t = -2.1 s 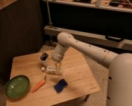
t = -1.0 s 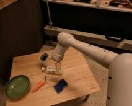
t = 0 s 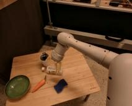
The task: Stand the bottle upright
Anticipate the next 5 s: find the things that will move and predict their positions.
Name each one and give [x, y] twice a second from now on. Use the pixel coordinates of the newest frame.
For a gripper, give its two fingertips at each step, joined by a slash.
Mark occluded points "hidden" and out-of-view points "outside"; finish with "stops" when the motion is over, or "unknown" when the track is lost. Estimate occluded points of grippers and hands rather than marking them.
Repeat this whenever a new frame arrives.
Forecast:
robot's right gripper: [56, 74]/[46, 63] [55, 72]/[48, 60] [55, 74]/[48, 61] [52, 76]/[46, 62] [48, 76]/[43, 64] [46, 76]/[42, 65] [46, 77]/[41, 66] [45, 77]/[42, 66] [45, 77]/[41, 66] stops

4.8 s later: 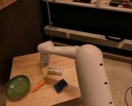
white labelled plastic bottle: [53, 70] [53, 70] [53, 70] [54, 69] stops
robot's right gripper: [44, 77]/[41, 66] [44, 77]/[42, 67] [44, 77]/[42, 67] [44, 76]/[42, 69] [44, 77]/[43, 70] [45, 77]/[42, 70] [45, 77]/[42, 70] [46, 79]/[40, 68] [46, 78]/[40, 68] [46, 80]/[38, 69] [46, 79]/[38, 70]

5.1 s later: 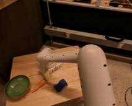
white labelled plastic bottle: [54, 68] [54, 68] [54, 68] [53, 68] [53, 67] [53, 67] [53, 66] [53, 64] [52, 64] [54, 64] [55, 65]
orange carrot: [39, 85] [39, 85] [39, 85] [38, 86] [37, 87] [37, 86] [38, 86] stops
robot's right gripper: [46, 79]/[38, 69] [48, 78]/[40, 68] [46, 77]/[42, 69] [45, 77]/[40, 70] [44, 78]/[39, 71] [43, 76]/[40, 73] [43, 75]/[40, 71] [44, 71]/[41, 67] [43, 68]/[41, 63] [46, 67]/[43, 63] [49, 66]/[46, 62]

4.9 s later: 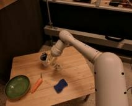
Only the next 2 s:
white labelled plastic bottle: [55, 65] [55, 66] [57, 66] stops
robot's right gripper: [49, 66]/[46, 62] [51, 65]/[48, 61] [53, 65]/[50, 61] [54, 65]/[51, 61] [54, 65]/[50, 60]

